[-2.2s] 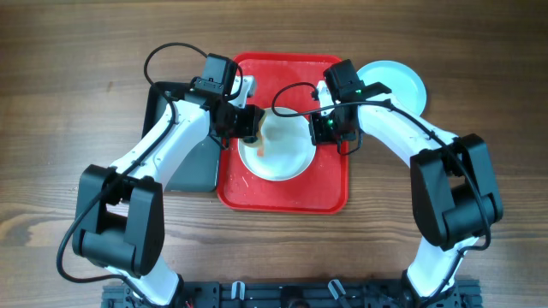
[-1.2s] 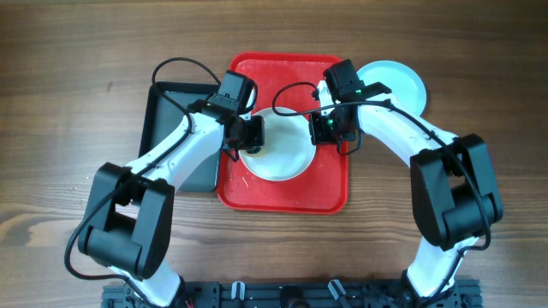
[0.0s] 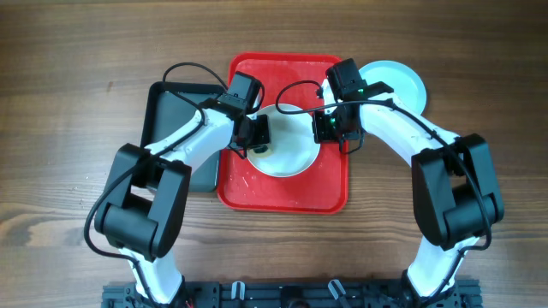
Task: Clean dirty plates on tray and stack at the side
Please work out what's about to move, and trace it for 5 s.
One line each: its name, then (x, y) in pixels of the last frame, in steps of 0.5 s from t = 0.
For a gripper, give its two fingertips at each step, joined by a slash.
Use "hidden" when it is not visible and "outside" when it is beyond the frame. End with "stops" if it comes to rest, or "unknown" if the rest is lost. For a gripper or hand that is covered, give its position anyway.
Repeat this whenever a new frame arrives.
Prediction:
green and yellow sponge: (260, 139) (276, 140) (267, 126) (260, 123) (256, 134) (258, 130) (265, 116) (260, 110) (206, 139) (200, 140) (197, 136)
robot's left gripper: (263, 141)/(264, 141) (279, 143)/(279, 143) (274, 120)/(274, 120) (262, 127)/(262, 127) (255, 139)/(255, 138) (260, 141)/(260, 141) (287, 144)/(287, 144) (255, 104)/(255, 104) (204, 136)/(204, 136) (196, 139)/(197, 139) (190, 132)/(201, 131)

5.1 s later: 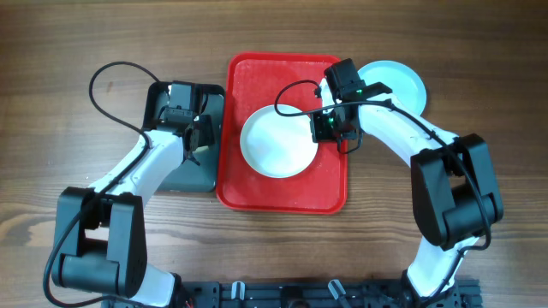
white plate: (279, 141) (279, 141) (279, 141) (279, 141) (279, 141) (279, 141) (279, 136) (278, 122) (273, 110) (269, 108) (273, 127)
robot's left gripper: (187, 132)/(203, 130) (170, 131)/(209, 126) (170, 131)/(209, 126) (170, 131)/(209, 126) (171, 128)/(210, 122) (146, 70)/(190, 58) (107, 87)/(150, 68) (109, 92)/(152, 74) stops
robot's right gripper: (315, 136)/(316, 136) (314, 135)/(316, 135) (314, 135)/(316, 135) (314, 135)/(317, 135) (313, 135)/(317, 135) (313, 135)/(317, 135) (312, 135)/(317, 134) (314, 108)/(314, 108) (308, 90)/(309, 89) (302, 87)/(303, 87) (316, 118)/(316, 118)

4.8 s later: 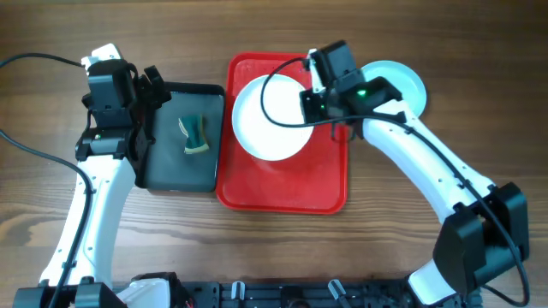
white plate: (272, 117) (276, 146) (271, 154) (271, 154) (271, 149) (252, 116) (213, 108) (205, 101) (207, 91) (209, 81) (280, 67)
robot's right gripper: (310, 103)/(310, 103) (311, 134)/(311, 134) (299, 138)/(317, 135) (303, 140)/(310, 140) (307, 144)/(307, 144) (297, 100)/(297, 100) (248, 105)/(248, 105) (230, 54)/(230, 54) (219, 57)/(219, 57) (230, 59)/(230, 59) (293, 63)/(293, 62)

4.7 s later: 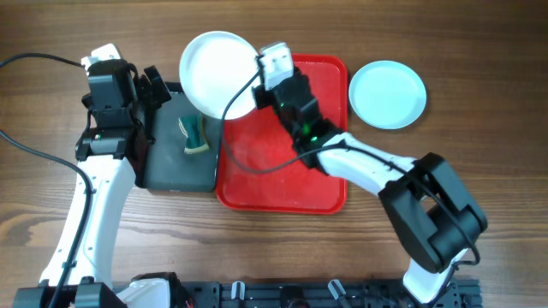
white plate: (220, 75) (319, 61) (402, 76) (393, 82) (387, 90) stops
robot's right gripper: (258, 58)/(258, 58) (362, 62)/(362, 63) (440, 84)/(440, 84) (433, 92)/(434, 92) (410, 103)/(428, 109) (382, 82)/(411, 99) (390, 72)/(401, 108) (393, 71)/(397, 110) (397, 73)/(402, 112) (389, 76)/(424, 103) (428, 57)/(483, 72)

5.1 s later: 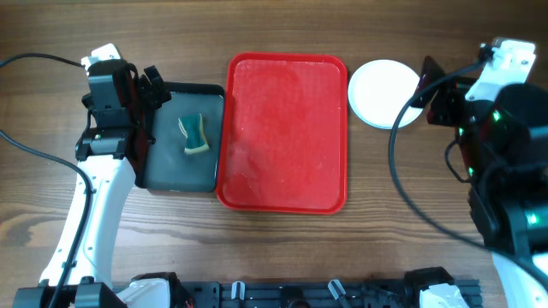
robot's left gripper: (108, 93)/(151, 75) (108, 93)/(151, 75) (108, 93)/(151, 75) (108, 93)/(151, 75) (108, 93)/(151, 75) (108, 93)/(151, 75) (108, 93)/(151, 75) (108, 93)/(151, 75) (81, 105)/(130, 83) (79, 155)/(131, 132) (80, 203)/(134, 182)
robot's right gripper: (426, 60)/(487, 65) (417, 94)/(494, 68) (397, 150)/(459, 136) (380, 160)/(431, 144) (387, 158)/(433, 154) stops

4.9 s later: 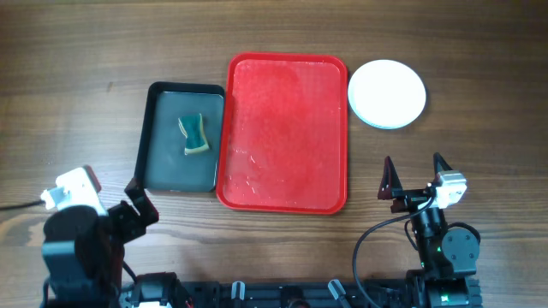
robot's left gripper: (83, 204)/(135, 181) (66, 205)/(123, 189) (64, 216)/(120, 202) (61, 230)/(116, 218) (72, 176)/(121, 178) (118, 150)/(161, 152) (135, 153)/(174, 151) (139, 168)/(177, 158) (142, 164)/(187, 162) stops

